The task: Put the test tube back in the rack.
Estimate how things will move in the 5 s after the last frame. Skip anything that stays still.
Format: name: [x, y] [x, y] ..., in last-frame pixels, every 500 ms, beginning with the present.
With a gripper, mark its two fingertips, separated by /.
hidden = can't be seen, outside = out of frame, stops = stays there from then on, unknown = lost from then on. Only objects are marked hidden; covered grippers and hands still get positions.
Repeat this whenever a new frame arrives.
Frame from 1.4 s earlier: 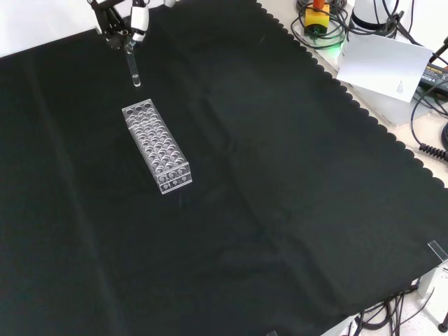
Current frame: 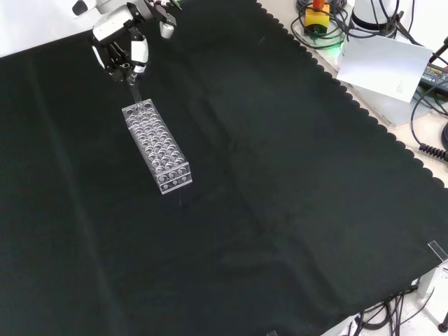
clear test tube: [135, 91] [139, 94] [140, 96] [138, 97] [138, 99] [139, 100] [141, 106] [143, 112] [147, 119] stops
robot gripper: [125, 79]/[135, 76] [130, 83]/[140, 80] [130, 85]/[140, 81] [129, 87]/[139, 83] [128, 89]/[139, 85] [129, 91]/[139, 87] [131, 97]/[142, 93] [134, 104]/[145, 101] [138, 113]/[148, 109] [141, 116]/[151, 113] [139, 116]/[152, 113]

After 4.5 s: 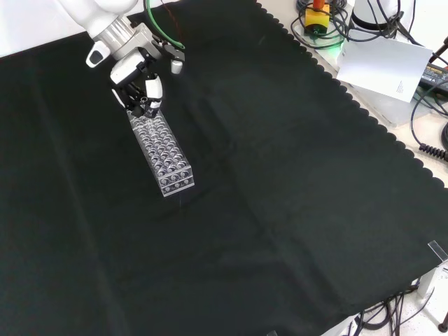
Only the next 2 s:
robot gripper: [141, 116]/[151, 113] [139, 116]/[152, 113] [129, 114]/[149, 107] [117, 108]/[146, 98] [93, 85]/[139, 80]

